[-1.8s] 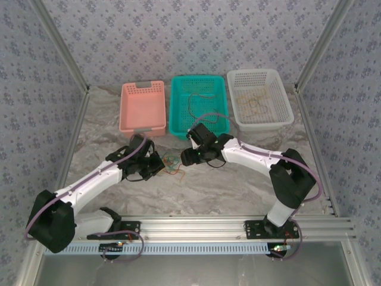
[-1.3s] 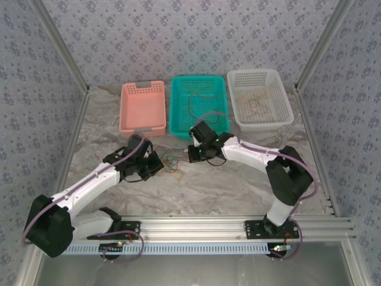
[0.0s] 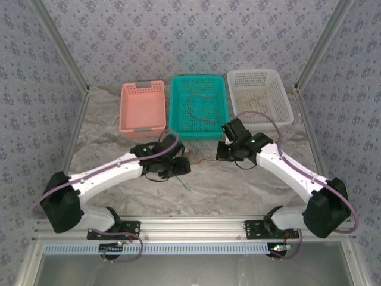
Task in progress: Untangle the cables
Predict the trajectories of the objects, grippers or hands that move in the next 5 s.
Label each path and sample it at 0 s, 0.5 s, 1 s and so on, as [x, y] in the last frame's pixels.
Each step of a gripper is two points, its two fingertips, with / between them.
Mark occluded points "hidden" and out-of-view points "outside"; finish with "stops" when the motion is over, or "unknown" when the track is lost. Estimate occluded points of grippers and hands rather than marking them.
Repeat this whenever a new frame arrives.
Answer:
red cable: [192, 160] [195, 160] [207, 156] [215, 152] [208, 134] [204, 108] [199, 109] [195, 115] stops
yellow cable: [174, 169] [174, 169] [159, 169] [147, 168] stops
green cable: [182, 175] [180, 174] [163, 171] [152, 170] [154, 172] stops
green cable: [183, 162] [183, 162] [166, 160] [153, 159] [155, 160] stops
robot's left gripper: [174, 172]/[186, 169] [172, 169]/[179, 170] [141, 169]/[141, 169] [144, 168]/[153, 164] [151, 145]/[164, 137] [153, 143]/[166, 135] [153, 144]/[164, 135] [149, 150]/[160, 140] [141, 168]/[153, 157] [138, 173]/[147, 165] [145, 164]/[145, 164]
robot's right gripper: [220, 155]/[220, 155] [220, 158]/[220, 158] [252, 152]/[252, 153] [250, 147]/[251, 147] [243, 139]/[243, 139] [229, 118]/[229, 118] [216, 113]/[216, 114] [209, 108]/[217, 119] [202, 120]/[213, 126] [178, 168]/[189, 169] [158, 157]/[167, 158]

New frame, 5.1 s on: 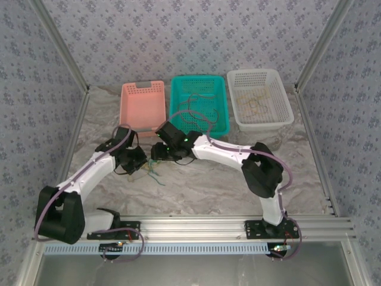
yellow cable: [147, 168] [147, 173] [146, 174] [146, 175] [145, 174] [145, 174] [151, 160] [165, 145] [166, 130] [166, 119] [161, 114]
green cable: [154, 172] [156, 175] [155, 176] [154, 181] [154, 180] [155, 181] [178, 166] [214, 162] [239, 166] [249, 169] [261, 171]
green cable: [154, 163] [152, 167] [150, 169] [150, 171] [150, 170] [152, 171] [181, 157] [222, 156] [249, 162] [260, 165] [273, 170]
robot's left gripper: [144, 163]/[144, 163] [140, 167]/[140, 167] [140, 168]/[140, 168] [139, 169]/[139, 169] [139, 170]/[139, 170] [137, 171]/[137, 171] [124, 156]/[124, 156] [108, 133]/[108, 133] [88, 105]/[88, 105] [73, 73]/[73, 73] [46, 56]/[46, 56]
robot's right gripper: [155, 155]/[165, 155] [155, 158]/[165, 155] [150, 161]/[161, 157] [150, 165]/[162, 161] [147, 165]/[158, 159] [149, 170]/[158, 164] [177, 158]/[178, 158] [231, 150]/[232, 150] [253, 160]/[253, 160] [270, 163]/[271, 163] [277, 173]/[278, 173]

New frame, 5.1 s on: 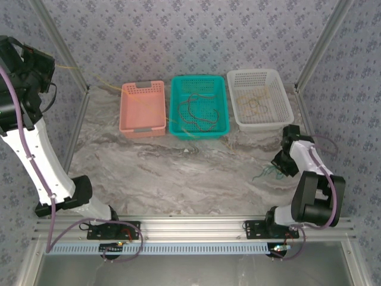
yellow cable: [160, 113] [164, 111] [152, 104] [148, 94] [171, 96] [200, 111] [209, 117] [228, 106] [247, 89] [257, 81] [262, 78]
green cable: [265, 172] [271, 170] [263, 163] [235, 167] [221, 169] stops
green cable: [276, 172] [283, 171] [275, 162] [250, 162] [238, 161] stops
robot's left gripper: [45, 59]/[45, 59] [48, 62]/[48, 62] [64, 52]/[64, 52] [126, 28]/[126, 28] [178, 47]/[178, 47] [207, 64]/[207, 64] [184, 73]/[199, 64] [182, 121]/[198, 118] [214, 130]/[229, 139] [222, 135]/[224, 136] [238, 81]/[238, 81]
robot's right gripper: [283, 172]/[284, 172] [291, 171]/[292, 172] [280, 161]/[281, 162] [246, 154]/[254, 160] [215, 101]/[233, 100] [197, 84]/[212, 81] [219, 79]/[220, 78] [254, 38]/[255, 38] [260, 44]/[260, 44] [265, 46]/[266, 46] [275, 38]/[275, 38]

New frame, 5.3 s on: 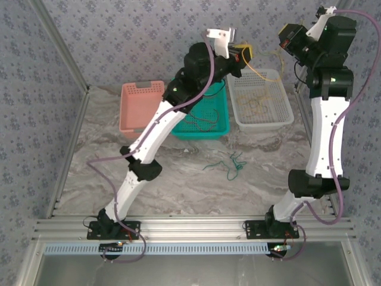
yellow cable: [265, 76] [262, 87] [258, 97] [256, 102] stops
green cable: [238, 161] [238, 161] [238, 161] [238, 161] [238, 161] [238, 161] [237, 161] [234, 161] [231, 160] stops
robot's left gripper: [249, 48]/[249, 48] [248, 85]/[248, 85] [246, 88]/[256, 84] [235, 105]/[251, 101] [217, 103]/[236, 100] [184, 126]/[200, 122] [196, 171]/[205, 161] [209, 174]/[217, 162] [212, 175]/[220, 162] [213, 169]/[220, 156] [215, 164]/[215, 164]
robot's right gripper: [284, 29]/[284, 30] [286, 35]/[286, 35] [282, 52]/[282, 52] [276, 67]/[280, 72] [273, 74]/[282, 83] [246, 133]/[257, 139] [234, 169]/[246, 175] [236, 171]/[238, 172] [233, 170]/[233, 170] [232, 175]/[232, 175] [230, 174]/[231, 174]

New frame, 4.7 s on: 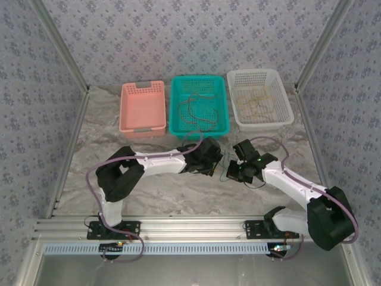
green cable: [221, 170] [212, 172] [196, 179] [185, 163] [172, 145] [156, 120] [145, 100] [142, 101] [142, 112] stops
green cable: [228, 162] [232, 160] [232, 168] stops
robot's left gripper: [215, 168]/[220, 159] [202, 168]/[202, 168] [183, 174]/[183, 174] [173, 170]/[173, 170] [153, 132]/[153, 132] [133, 100]/[133, 100] [128, 88]/[128, 88] [127, 93]/[127, 93] [135, 113]/[137, 101] [137, 102]/[140, 86] [164, 132]/[173, 122]
robot's right gripper: [230, 176]/[230, 176] [232, 172]/[232, 172] [225, 171]/[232, 178] [231, 168]/[239, 176] [228, 162]/[240, 169] [230, 157]/[242, 165] [236, 158]/[249, 166] [236, 159]/[248, 167] [241, 163]/[253, 171] [237, 165]/[246, 171] [237, 168]/[238, 168]

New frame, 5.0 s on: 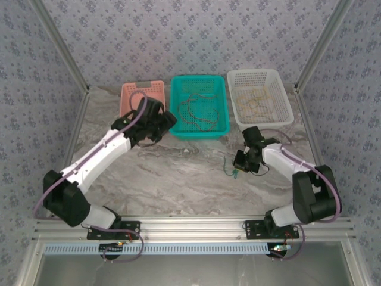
green cable: [232, 170] [218, 171] [214, 173] [204, 168] [193, 164] [193, 153] [173, 133] [146, 111] [142, 113] [139, 110] [144, 113]
robot's left gripper: [164, 131]/[173, 121] [190, 161]/[203, 154] [200, 169]/[209, 164] [178, 155]/[178, 155] [149, 157]/[149, 157] [150, 158]/[150, 158] [140, 153]/[140, 153] [121, 138]/[121, 138] [120, 132]/[120, 132] [123, 122]/[123, 122] [125, 129]/[130, 111]
robot's right gripper: [237, 168]/[238, 168] [225, 170]/[226, 170] [221, 170]/[221, 171] [225, 170]/[225, 170] [232, 164]/[232, 164] [234, 142]/[234, 142] [204, 97]/[204, 97] [163, 82]/[163, 82] [153, 86]/[160, 95] [164, 71]/[173, 80] [193, 90]/[205, 97]

